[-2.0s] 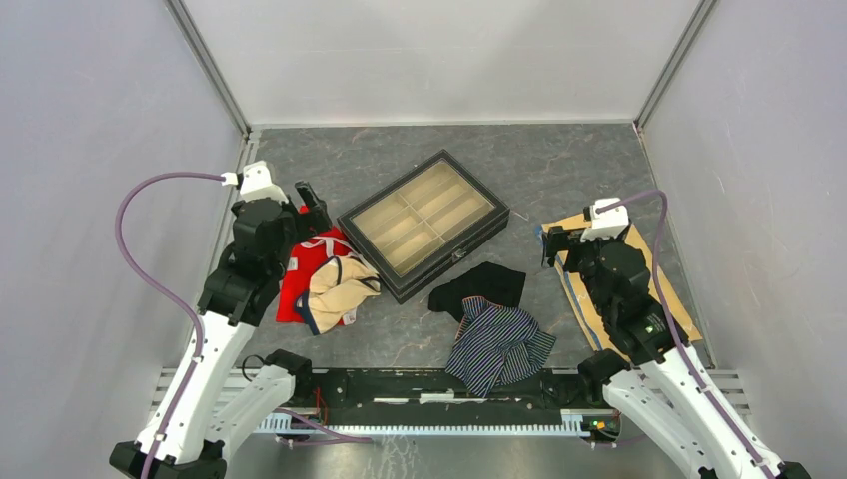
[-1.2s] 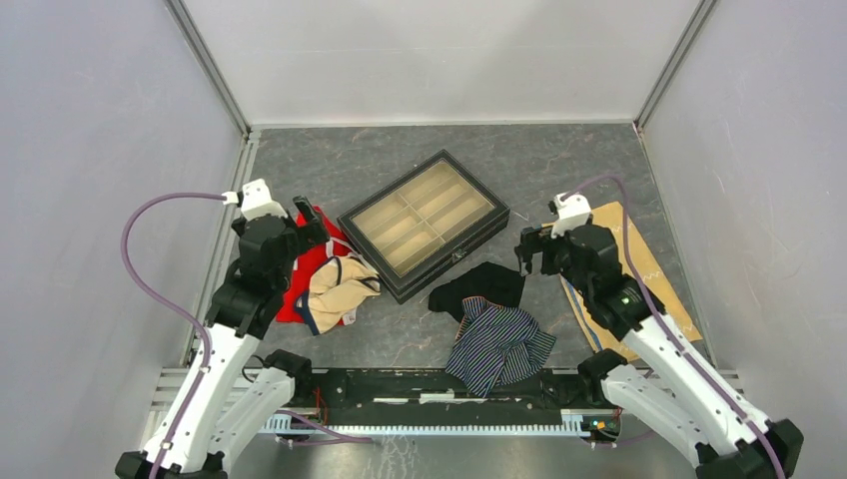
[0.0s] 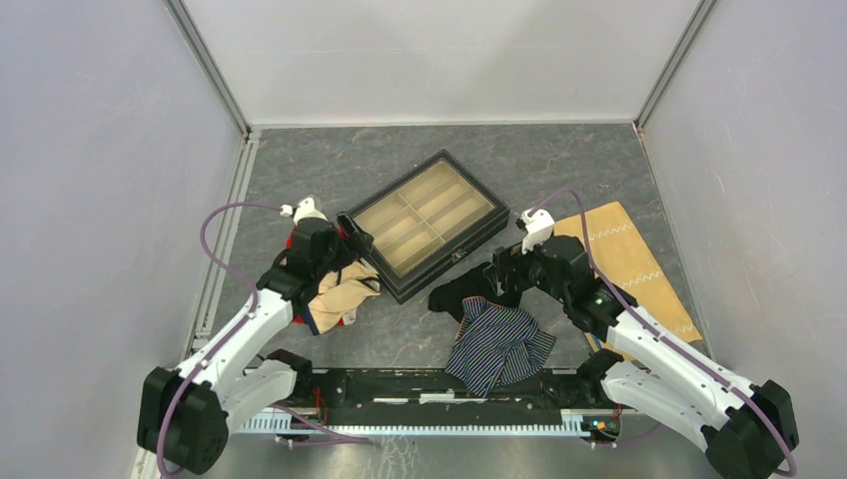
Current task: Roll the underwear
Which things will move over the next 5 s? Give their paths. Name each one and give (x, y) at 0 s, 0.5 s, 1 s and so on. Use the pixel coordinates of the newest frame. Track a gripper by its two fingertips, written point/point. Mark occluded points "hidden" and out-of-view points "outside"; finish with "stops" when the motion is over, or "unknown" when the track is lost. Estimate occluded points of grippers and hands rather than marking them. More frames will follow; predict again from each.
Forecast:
black compartment box with glass lid: (423, 225) (426, 225) (455, 201) (474, 187) (474, 187) (474, 187) (474, 187) (474, 187) (474, 187) (472, 188) (455, 201)
robot's left gripper: (343, 252)/(370, 238) (363, 248)/(390, 235) (398, 193)/(425, 184) (368, 176)/(400, 165) (337, 219)/(372, 209) (332, 221)/(365, 211) (332, 223)/(365, 212) (332, 222)/(364, 212) (333, 222)/(364, 212) (330, 224)/(362, 213) (322, 223)/(353, 211)
robot's right gripper: (485, 270)/(516, 256) (489, 274)/(520, 259) (491, 275)/(522, 257) (483, 240)/(513, 216) (473, 236)/(485, 208) (472, 232)/(477, 213) (479, 232)/(483, 214) (482, 235)/(485, 223) (484, 228)/(485, 226) (483, 230)/(483, 230) (443, 241)/(443, 241)

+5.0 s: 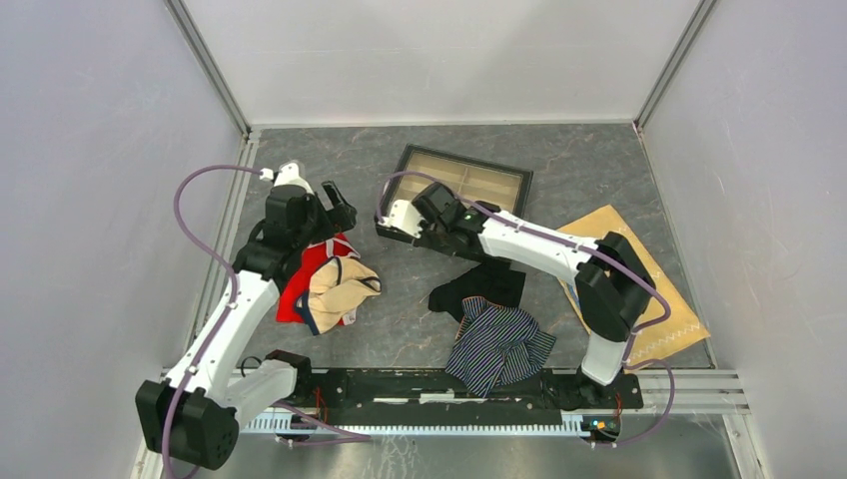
black compartment box with glass lid: (454, 202) (447, 206) (444, 205) (447, 206) (447, 206) (447, 206) (447, 206) (445, 206) (436, 204) (432, 211) (434, 218)
black underwear: (478, 291) (468, 298) (468, 298) (468, 298) (468, 298) (468, 298) (468, 298) (468, 298) (463, 302) (458, 311) (458, 311)
robot's left gripper: (320, 223)/(352, 210) (309, 221)/(341, 207) (337, 228)/(359, 219) (359, 223)/(377, 215) (336, 230)/(356, 218) (334, 231)/(354, 218) (334, 232)/(354, 220) (352, 236)/(362, 230) (379, 231)/(384, 229) (390, 227)/(394, 225) (392, 206)/(397, 204)
robot's right gripper: (440, 241)/(440, 241) (427, 243)/(427, 243) (432, 207)/(432, 207) (441, 201)/(443, 197) (412, 248)/(418, 233) (417, 253)/(422, 239) (423, 239)/(423, 239) (417, 231)/(417, 231) (414, 210)/(414, 210) (410, 213)/(410, 213) (432, 190)/(445, 172)

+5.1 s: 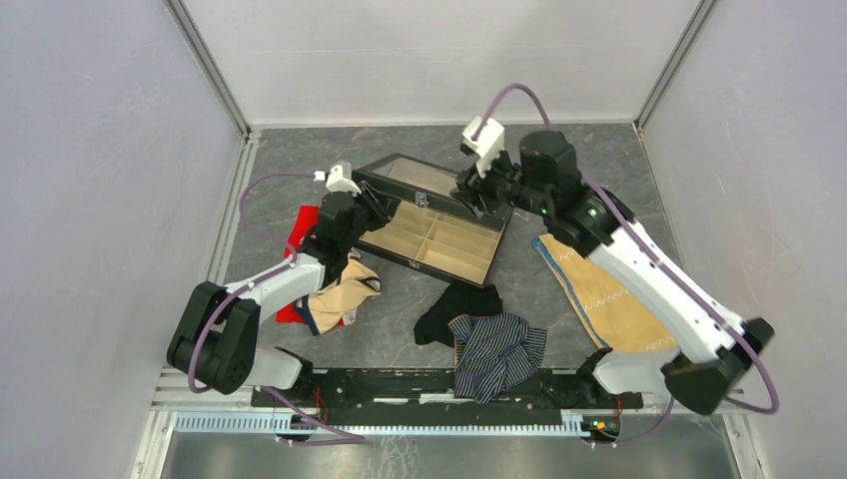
black compartment box with glass lid: (434, 220) (437, 209) (441, 197) (444, 191) (448, 185) (449, 184) (449, 184) (457, 178) (502, 155) (539, 139) (544, 139)
robot's left gripper: (394, 201)/(399, 199) (406, 156)/(412, 153) (422, 134)/(429, 131) (433, 109)/(444, 104) (426, 130)/(440, 124) (361, 155)/(383, 145) (318, 205)/(347, 194) (314, 212)/(345, 201) (320, 227)/(351, 218) (330, 238)/(360, 231) (340, 256)/(370, 247)
robot's right gripper: (450, 191)/(463, 173) (486, 236)/(498, 224) (476, 263)/(483, 256) (473, 272)/(479, 266) (471, 274)/(479, 266) (436, 269)/(445, 254) (431, 278)/(439, 263) (438, 263)/(438, 263) (462, 222)/(462, 222) (481, 200)/(493, 194) (491, 224)/(517, 216)

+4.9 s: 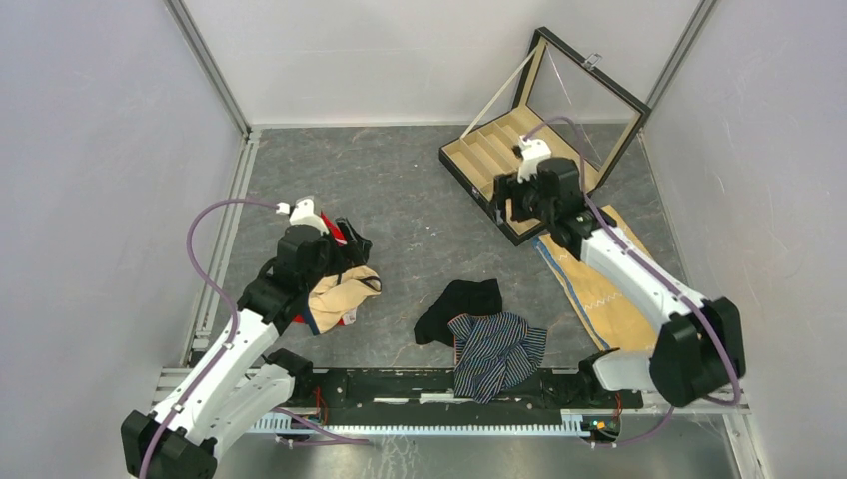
navy striped underwear: (496, 355) (496, 355) (500, 345) (516, 311) (527, 302) (524, 304) (514, 303) (472, 288) (441, 300) stops
black underwear: (458, 311) (458, 311) (458, 310) (459, 307) (457, 299) (404, 275) (311, 253) (299, 250) stops
beige underwear with navy trim: (337, 294) (337, 294) (337, 294) (337, 294) (337, 294) (317, 296) (273, 301) (262, 302) stops
red underwear: (312, 266) (312, 266) (312, 266) (312, 266) (312, 266) (293, 269) (245, 276) (236, 282) stops
robot's left gripper: (338, 251)/(368, 243) (365, 272)/(395, 266) (386, 281)/(416, 279) (416, 299)/(448, 304) (437, 298)/(446, 299) (380, 265)/(380, 265) (286, 264)/(291, 257) (304, 240)/(326, 215) (323, 250)/(348, 230) (372, 283)/(401, 274) (378, 302)/(399, 299)
robot's right gripper: (488, 205)/(514, 197) (477, 329)/(500, 313) (494, 308)/(494, 308) (534, 264)/(534, 264) (544, 268)/(544, 268) (536, 275)/(536, 275) (514, 276)/(514, 276) (462, 236)/(462, 236) (498, 315)/(515, 307) (486, 297)/(512, 284) (479, 290)/(509, 276)

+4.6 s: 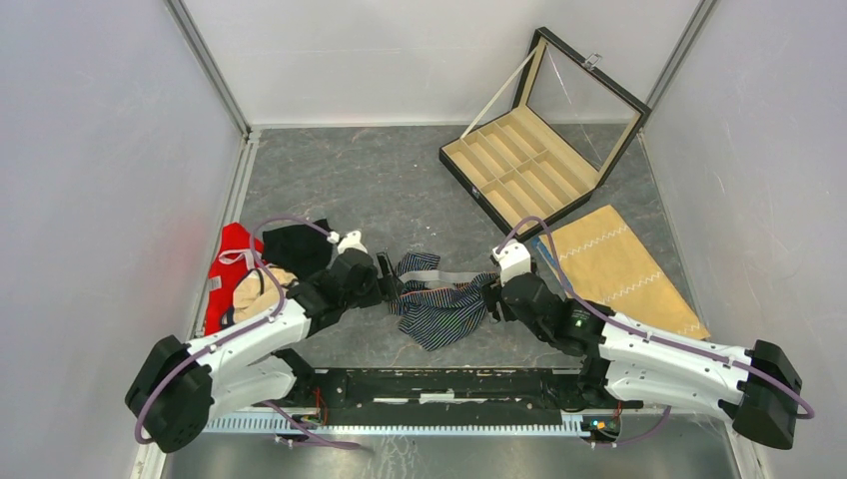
navy striped underwear: (441, 300) (441, 300) (441, 300) (437, 298) (434, 298) (440, 285) (455, 247) (448, 255) (445, 262) stops
robot's left gripper: (375, 291)/(401, 285) (379, 303)/(398, 300) (385, 300)/(389, 299) (379, 291)/(379, 291) (378, 287)/(378, 287) (382, 263)/(382, 263) (392, 197)/(392, 197) (381, 294)/(381, 294) stops
robot's right gripper: (485, 297)/(512, 284) (475, 287)/(505, 271) (482, 264)/(505, 253) (464, 272)/(480, 260) (457, 303)/(471, 288) (469, 280)/(469, 280) (497, 217)/(497, 217) (505, 303)/(521, 295) (486, 269)/(506, 259) (478, 269)/(492, 259) (481, 272)/(494, 262)

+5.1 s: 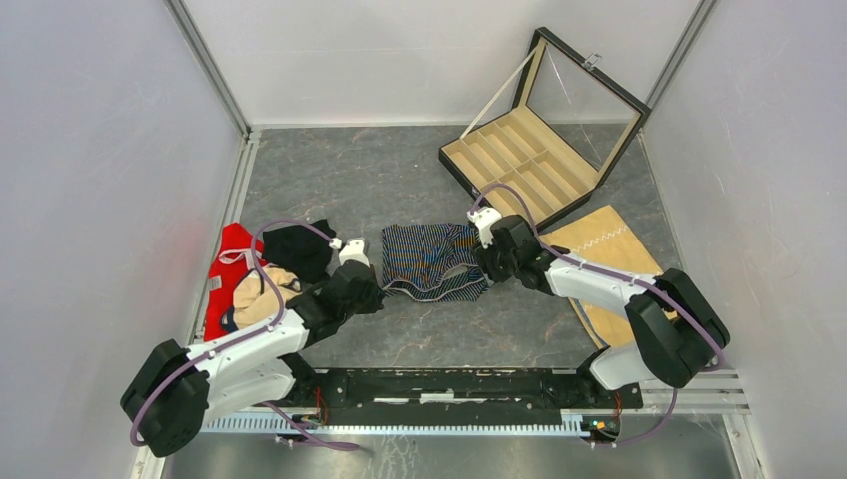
navy striped underwear: (445, 262) (445, 262) (452, 250) (445, 227) (453, 264) (458, 287) (458, 287) (458, 287) (455, 297) stops
robot's left gripper: (382, 293)/(382, 293) (381, 291)/(381, 291) (376, 249)/(376, 249) (366, 209)/(366, 209) (356, 301)/(374, 295) (369, 288)/(383, 283) (411, 294)/(411, 294) (401, 303)/(401, 303) (381, 282)/(381, 282) (404, 265)/(404, 265) (401, 307)/(401, 307)
robot's right gripper: (482, 271)/(494, 263) (492, 264)/(492, 264) (498, 238)/(498, 238) (516, 199)/(516, 199) (519, 300)/(523, 298) (521, 287)/(522, 287) (506, 283)/(506, 283) (512, 303)/(512, 303) (501, 338)/(501, 338) (490, 290)/(496, 287) (480, 286)/(487, 282)

